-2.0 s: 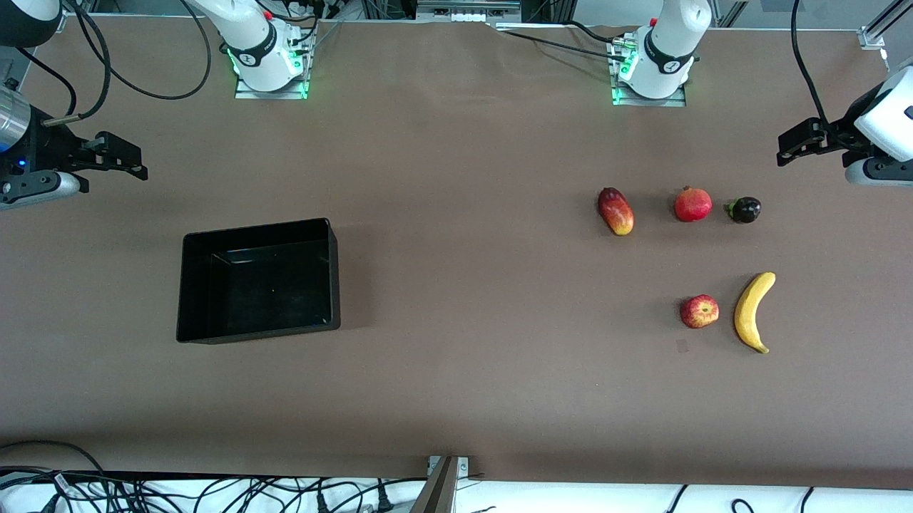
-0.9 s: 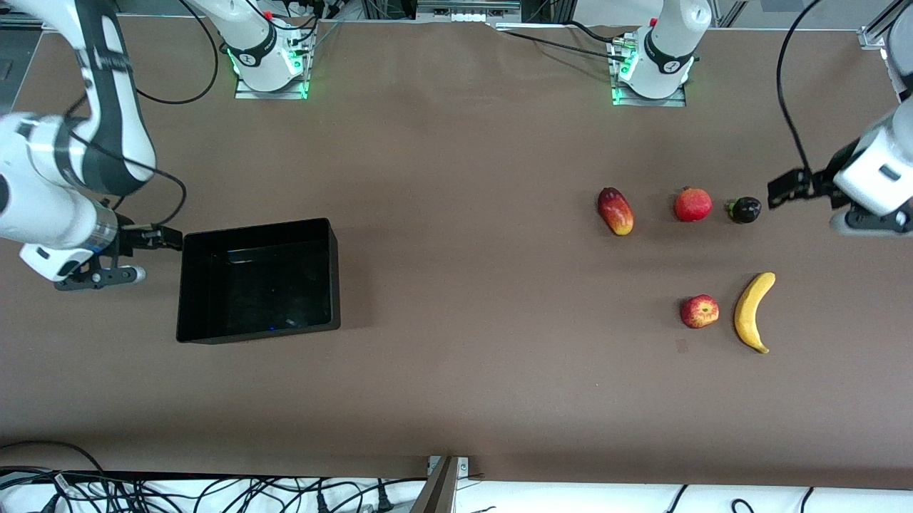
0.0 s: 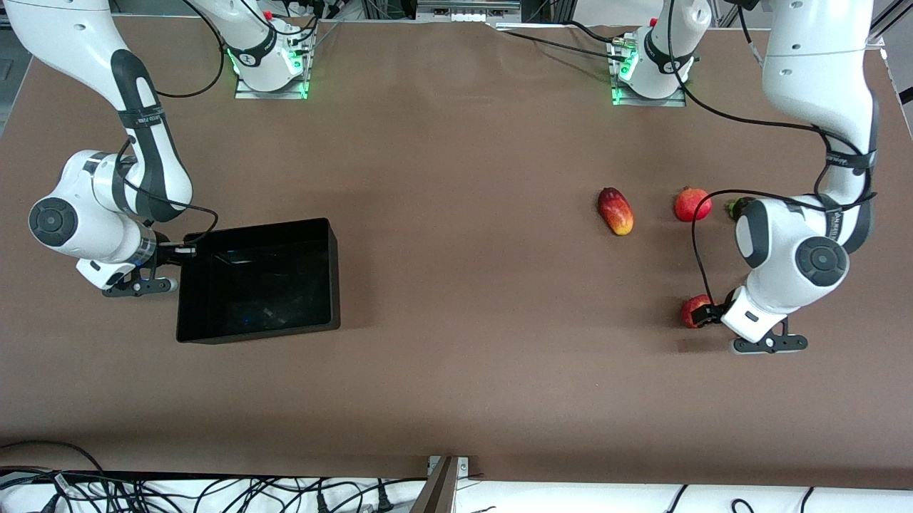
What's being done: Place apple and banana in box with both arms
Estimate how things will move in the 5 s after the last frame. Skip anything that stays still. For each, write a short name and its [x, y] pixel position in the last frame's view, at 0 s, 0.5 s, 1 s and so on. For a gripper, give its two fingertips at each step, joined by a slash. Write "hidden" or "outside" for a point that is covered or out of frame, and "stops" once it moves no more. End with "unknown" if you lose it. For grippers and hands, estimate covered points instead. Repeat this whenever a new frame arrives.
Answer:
black box: [258, 281] [282, 287] [420, 269] [468, 262] [501, 256] [526, 252] stops
red-yellow apple: [699, 311] [699, 311] [699, 311] hidden hidden hidden hidden hidden hidden hidden [498, 225]
robot's left gripper: [701, 323]/[743, 320] [686, 318]/[725, 314] [683, 317]/[710, 314] [675, 294]/[703, 290] [622, 270]/[650, 261] [576, 255]/[603, 245] [534, 243]/[561, 236] [492, 236]/[517, 231] [486, 235]/[510, 230] [489, 234]/[523, 224] [570, 240]/[613, 229]
robot's right gripper: [178, 261]/[194, 260] [202, 264]/[204, 264] [342, 241]/[344, 241] [431, 227]/[433, 227] [444, 224]/[446, 224] [452, 221]/[455, 221] [402, 243]/[433, 245] [231, 221]/[278, 223] [128, 180]/[180, 181] [115, 166]/[171, 167] [104, 166]/[162, 168]

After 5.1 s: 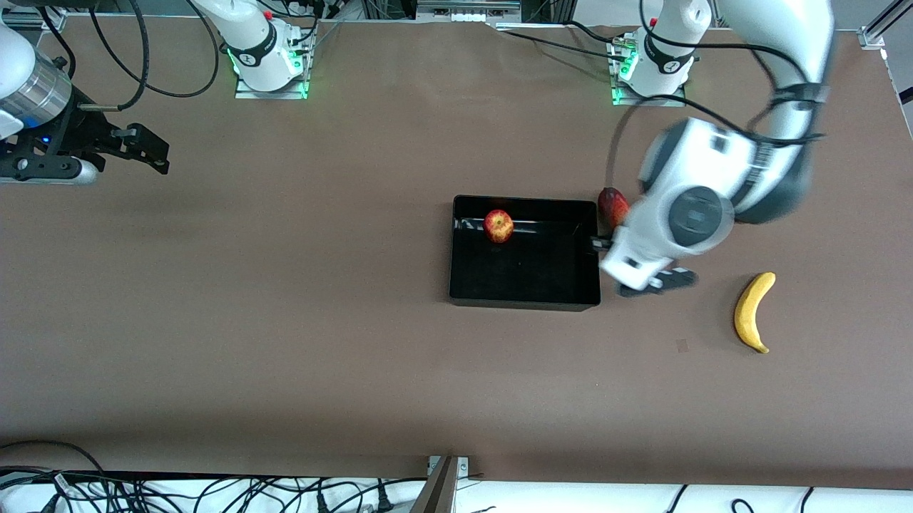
yellow banana: [752, 311] [752, 311] [752, 311] [754, 310] [740, 286] [681, 251] [599, 247] [564, 254] hidden hidden [553, 262]
robot's left gripper: [596, 246]/[640, 236] [729, 276]/[775, 280] [754, 314]/[797, 323] [738, 323]/[761, 328] [732, 288]/[747, 291] [643, 266]/[659, 264] [580, 272]/[595, 267] [537, 278]/[551, 274] [539, 282]/[552, 278] [539, 278]/[565, 269] [576, 248]/[618, 235]

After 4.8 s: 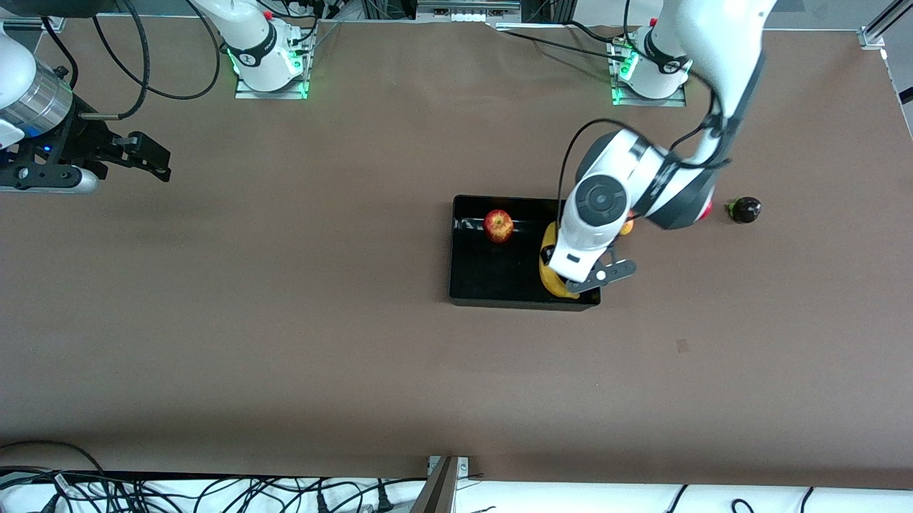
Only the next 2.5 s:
robot's left gripper: [556, 260]/[595, 246] [660, 232]/[708, 222] [761, 179]/[817, 179] [771, 167]/[828, 170] [790, 168]/[850, 167] [793, 167]/[854, 167]

